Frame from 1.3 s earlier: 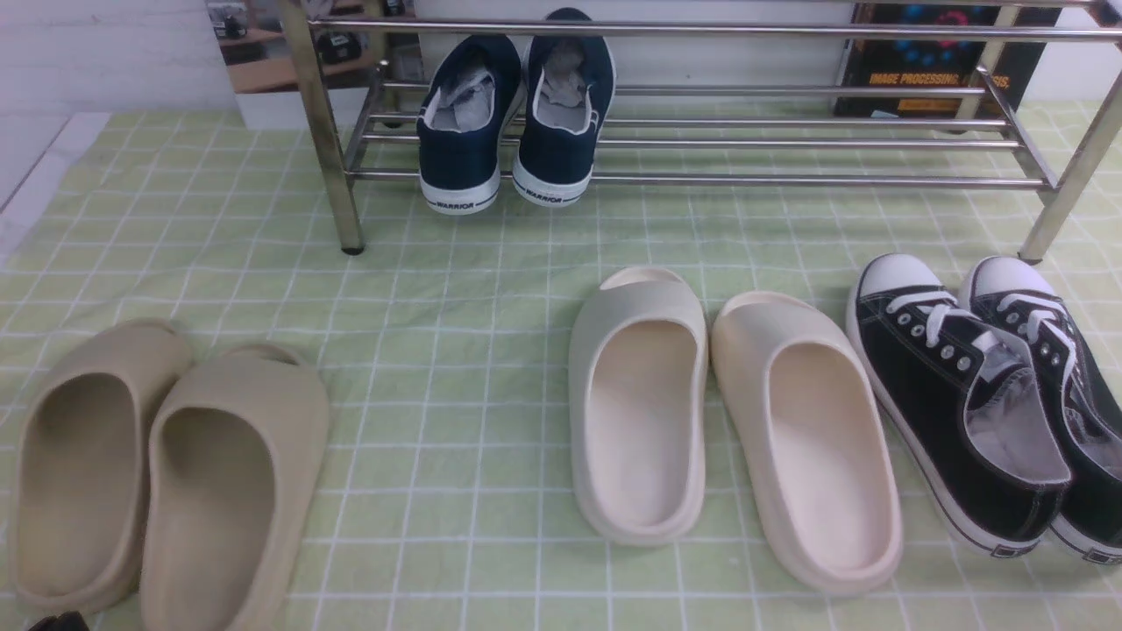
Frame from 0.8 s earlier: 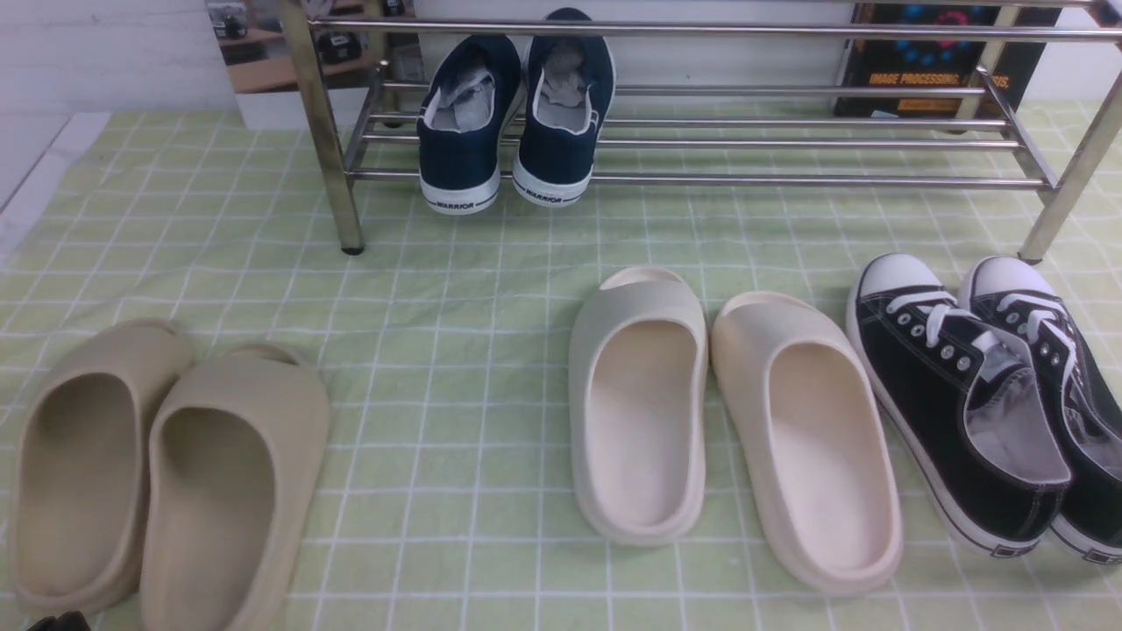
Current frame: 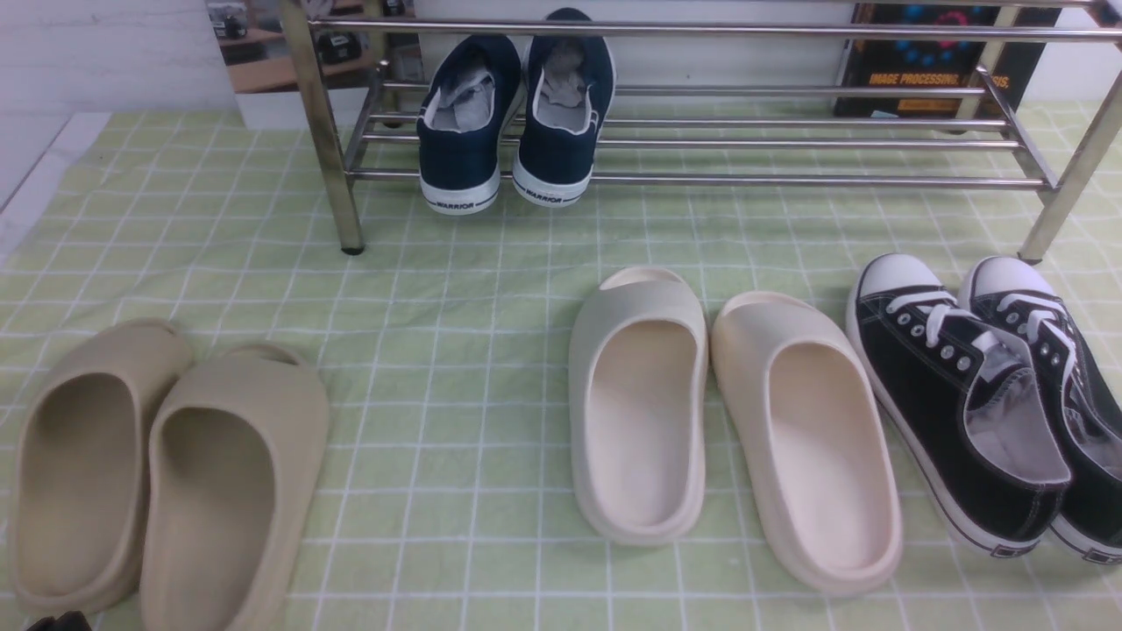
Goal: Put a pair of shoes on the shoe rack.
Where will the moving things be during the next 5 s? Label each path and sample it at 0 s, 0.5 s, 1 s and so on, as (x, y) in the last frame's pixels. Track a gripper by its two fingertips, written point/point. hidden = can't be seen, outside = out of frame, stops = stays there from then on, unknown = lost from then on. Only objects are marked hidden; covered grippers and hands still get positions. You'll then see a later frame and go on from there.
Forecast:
black canvas sneaker: (957, 401) (957, 401) (957, 401) (957, 401) (957, 401) (924, 344) (868, 247) (821, 160) (812, 126) (809, 126) (805, 133)
robot's right gripper: outside outside outside outside (955, 456)/(1022, 431) (963, 473)/(966, 472) (897, 276)/(899, 274) (807, 201)/(809, 200) (810, 155)/(813, 154) (789, 144)/(805, 136) (840, 118)/(900, 90)

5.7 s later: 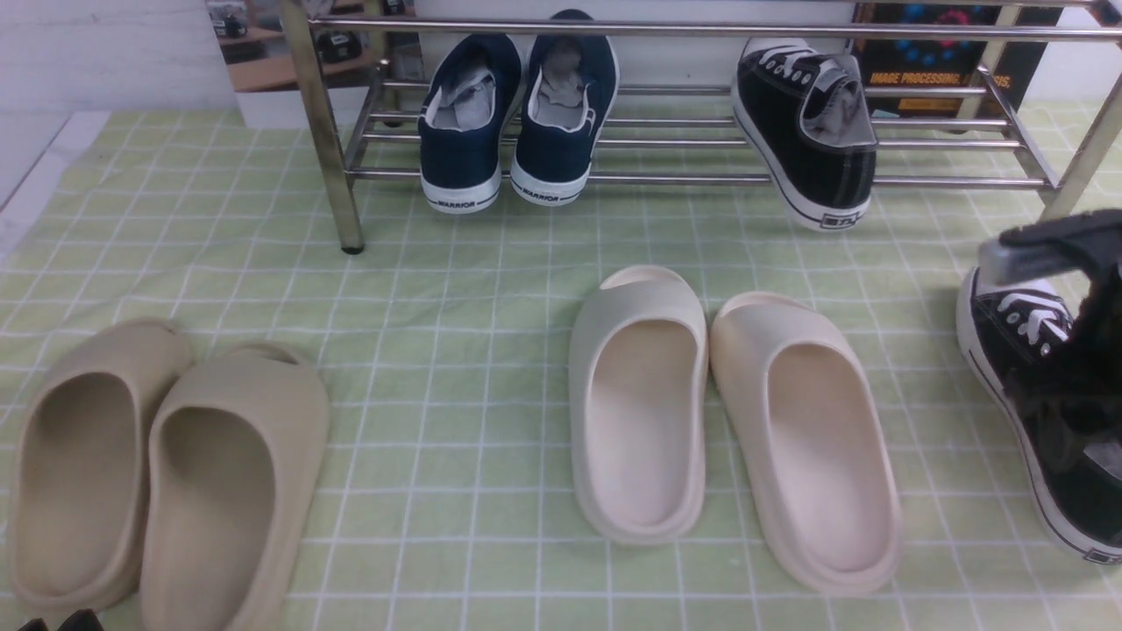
black canvas sneaker: (1059, 407) (1059, 407) (1024, 284) (973, 178) (919, 141) (895, 141) stops
robot's right gripper: (1048, 454)/(1119, 439) (1048, 482)/(1082, 475) (1049, 369)/(1052, 369) (977, 214)/(979, 213) (901, 166)/(903, 165) (868, 173)/(870, 172) (890, 150)/(892, 149) (892, 142)/(926, 121) (1017, 46)/(1051, 34) outside outside

